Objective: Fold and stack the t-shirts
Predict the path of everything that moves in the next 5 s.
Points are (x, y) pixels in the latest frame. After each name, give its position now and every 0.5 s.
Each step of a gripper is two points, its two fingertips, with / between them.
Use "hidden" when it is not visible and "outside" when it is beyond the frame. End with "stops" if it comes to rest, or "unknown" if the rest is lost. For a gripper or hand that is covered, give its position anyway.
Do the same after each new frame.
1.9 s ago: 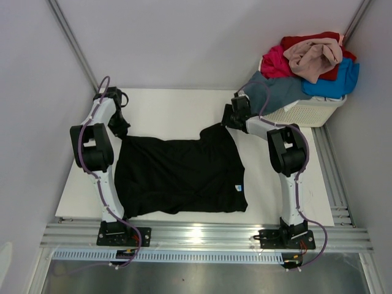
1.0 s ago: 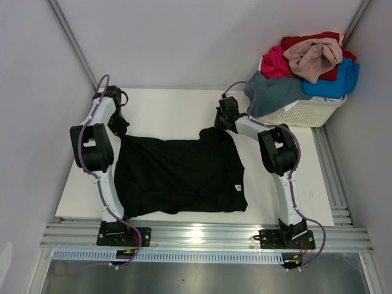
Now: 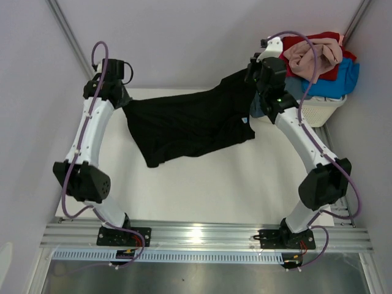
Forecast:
black t-shirt: (192, 121) (192, 99) (198, 130) (192, 115) (194, 136) (190, 176) (193, 184) (192, 174) (192, 166) (191, 171) (191, 177)
robot's left gripper: (121, 103)/(121, 103) (49, 90)/(49, 90) (82, 90)/(82, 90) (81, 94)/(81, 94) (59, 137)/(59, 137) (77, 122)/(77, 122) (131, 119)/(131, 119) (134, 119)/(134, 119) (128, 120)/(128, 120) (129, 126)/(129, 126) (126, 140)/(126, 140)
robot's right gripper: (250, 65)/(250, 65) (320, 30)/(320, 30) (290, 39)/(290, 39) (291, 43)/(291, 43) (323, 89)/(323, 89) (288, 90)/(288, 90) (249, 105)/(249, 105) (241, 102)/(241, 102) (245, 107)/(245, 107) (239, 127)/(239, 127) (243, 145)/(243, 145)

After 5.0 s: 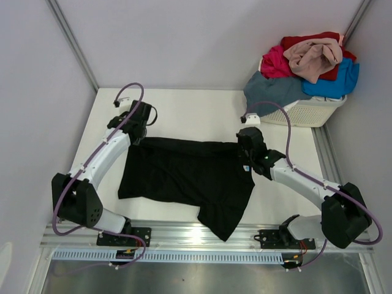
robot's left gripper: (126, 138)/(126, 138) (131, 155)/(131, 155) (130, 159)/(130, 159) (128, 162)/(128, 162) (123, 162)/(135, 152) (133, 151)/(143, 140) (112, 153)/(121, 141) (135, 161)/(144, 153) (133, 151)/(135, 149) stops
robot's right gripper: (242, 144)/(242, 144) (245, 157)/(245, 157) (244, 167)/(244, 167) (244, 172)/(251, 172) (239, 163)/(255, 164) (234, 159)/(249, 159) (232, 159)/(247, 159) (229, 157)/(243, 157) (231, 153)/(245, 154) stops

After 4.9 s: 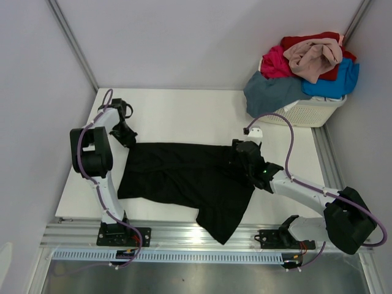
black t-shirt: (191, 179) (191, 179) (190, 180) (177, 172) (171, 171) (168, 170) (168, 170) (173, 170) (183, 169) (186, 166) (186, 166)
robot's left gripper: (134, 150)/(134, 150) (129, 154)/(135, 150) (131, 151)/(131, 151) (117, 136)/(117, 136) (101, 141)/(112, 131) (107, 168)/(118, 154) (111, 182)/(121, 168) (110, 182)/(119, 168) (115, 187)/(124, 173) (124, 192)/(135, 180) (130, 198)/(142, 189)
robot's right gripper: (232, 152)/(245, 153) (230, 151)/(243, 152) (230, 151)/(243, 151) (230, 154)/(243, 154) (226, 160)/(239, 159) (226, 173)/(238, 173) (218, 180)/(219, 180) (225, 178)/(225, 178) (241, 169)/(241, 169) (231, 152)/(241, 154) (230, 151)/(244, 154)

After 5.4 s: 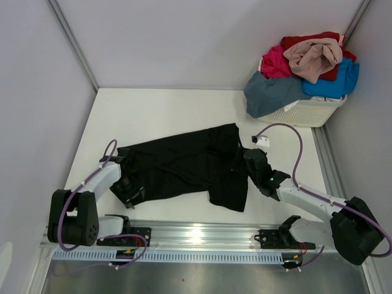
black t-shirt: (185, 168) (184, 170) (183, 170) (183, 170) (183, 165) (184, 160) (183, 155) (183, 153) (183, 150) stops
robot's left gripper: (133, 207)/(142, 200) (137, 203)/(138, 203) (139, 203)/(139, 203) (140, 202)/(140, 202) (140, 196)/(140, 196) (130, 173)/(130, 173) (129, 157)/(129, 157) (132, 154)/(132, 154) (131, 150)/(131, 150) (123, 159)/(138, 149) (137, 160)/(154, 152)
robot's right gripper: (232, 160)/(246, 163) (231, 170)/(244, 172) (233, 177)/(241, 178) (232, 182)/(240, 183) (238, 183)/(238, 183) (238, 154)/(238, 154) (236, 141)/(236, 141) (233, 135)/(233, 135) (229, 122)/(229, 122) (224, 131)/(242, 131) (228, 134)/(242, 134)

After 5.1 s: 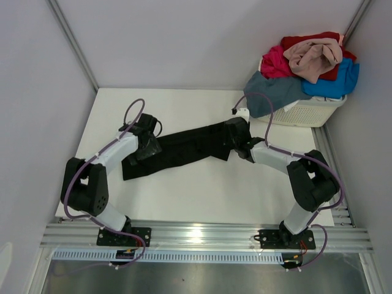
black t-shirt: (183, 149) (183, 149) (183, 149) (183, 148) (183, 148) (183, 148) (182, 148) (177, 148) (169, 150) (163, 153) (163, 153)
robot's left gripper: (137, 163)/(154, 155) (139, 168)/(155, 160) (143, 170)/(160, 163) (147, 172)/(164, 166) (146, 175)/(163, 169) (140, 174)/(157, 167) (139, 166)/(149, 161) (147, 166)/(147, 166) (129, 173)/(130, 173) (126, 176)/(138, 170) (130, 169)/(148, 162)
robot's right gripper: (229, 136)/(239, 136) (229, 141)/(239, 141) (233, 139)/(233, 139) (229, 125)/(229, 125) (222, 126)/(232, 127) (226, 125)/(241, 126) (217, 144)/(221, 144) (214, 140)/(217, 141) (221, 127)/(223, 128) (223, 126)/(227, 127) (221, 134)/(232, 137)

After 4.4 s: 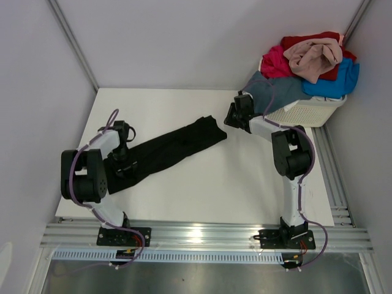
black t-shirt: (163, 153) (163, 153) (162, 153) (158, 151) (169, 141) (179, 132) (179, 132) (179, 132) (179, 133) (185, 147) (191, 154)
robot's left gripper: (124, 178)/(133, 174) (130, 167)/(147, 160) (130, 171)/(149, 164) (131, 174)/(150, 168) (136, 179)/(156, 174) (137, 176)/(157, 171) (139, 173)/(159, 168) (136, 172)/(157, 167) (137, 175)/(157, 169) (137, 174)/(157, 169) (146, 175)/(166, 170)
robot's right gripper: (225, 122)/(228, 123) (222, 133)/(233, 135) (206, 141)/(217, 145) (208, 133)/(208, 133) (214, 101)/(214, 101) (210, 111)/(224, 114) (188, 123)/(191, 124) (166, 153)/(166, 153) (165, 163)/(165, 163) (179, 177)/(179, 177) (194, 184)/(204, 179)

